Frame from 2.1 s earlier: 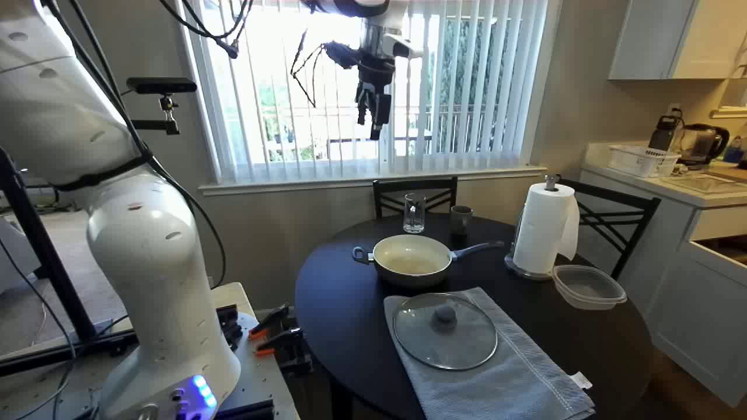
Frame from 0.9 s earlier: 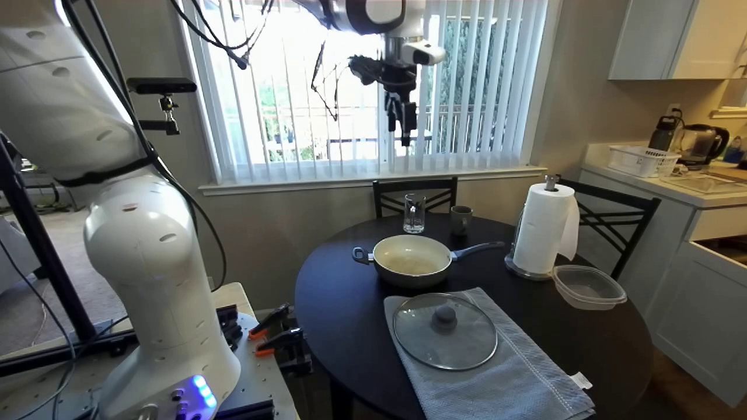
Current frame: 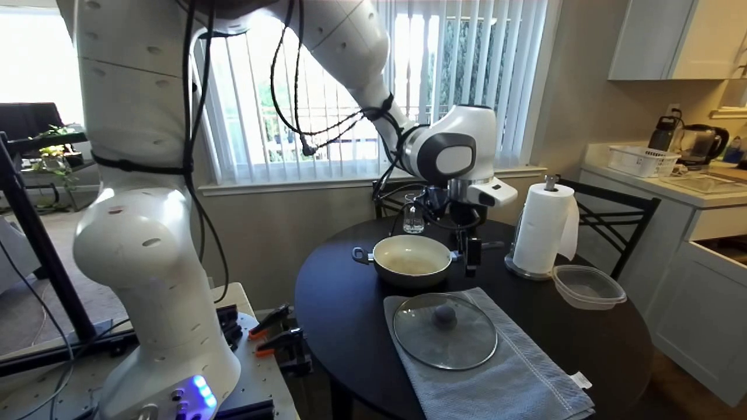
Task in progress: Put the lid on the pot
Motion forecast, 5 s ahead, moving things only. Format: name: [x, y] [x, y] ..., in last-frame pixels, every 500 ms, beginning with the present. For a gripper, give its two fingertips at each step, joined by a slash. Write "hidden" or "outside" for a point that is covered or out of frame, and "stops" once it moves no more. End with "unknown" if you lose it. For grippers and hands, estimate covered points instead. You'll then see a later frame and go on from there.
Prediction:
gripper: [470, 275]/[463, 255] [467, 303]/[462, 282] [467, 302]/[461, 282] [457, 320]/[452, 298] [453, 323]/[446, 300] [448, 328]/[440, 305] [446, 325]/[438, 302] [448, 327]/[441, 309] [448, 326]/[443, 312] [445, 330]/[438, 312] [441, 326]/[436, 312]

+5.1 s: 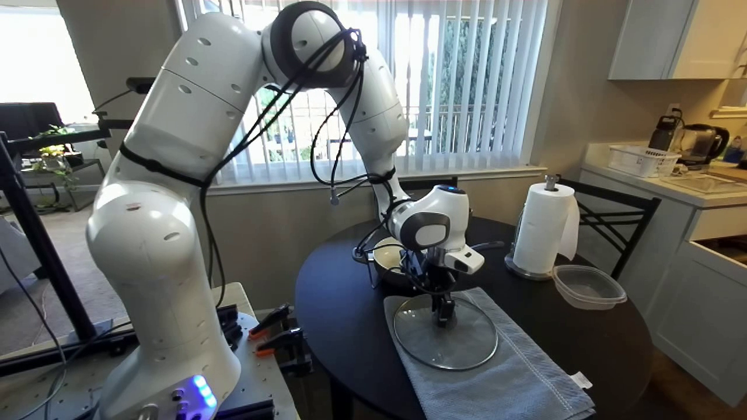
glass lid with knob: [445, 330] [445, 330] [447, 330] [447, 330] [447, 330] [447, 330] [447, 330] [447, 330] [448, 330] [445, 319] [442, 306]
gripper: [441, 325]/[436, 313] [441, 325]/[436, 313] [444, 311]/[439, 299] [448, 301]/[443, 287] [439, 311]/[433, 289] [444, 327]/[437, 304] [448, 329]/[441, 305] [447, 325]/[443, 311] [448, 325]/[443, 311] [450, 316]/[446, 302] [450, 303]/[445, 289]

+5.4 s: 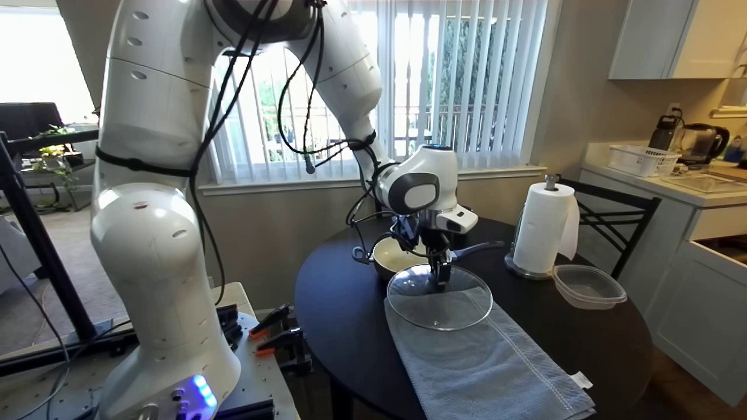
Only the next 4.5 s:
glass lid with knob: [439, 296] [426, 273] [419, 260] [416, 254] stops
gripper: [440, 290]/[434, 277] [426, 264]/[420, 255] [421, 251]/[414, 244] [420, 248]/[413, 241] [416, 245]/[409, 239] [417, 243]/[410, 238] [418, 243]/[412, 237] [415, 245]/[410, 238] [415, 242]/[407, 233] [415, 235]/[405, 226]

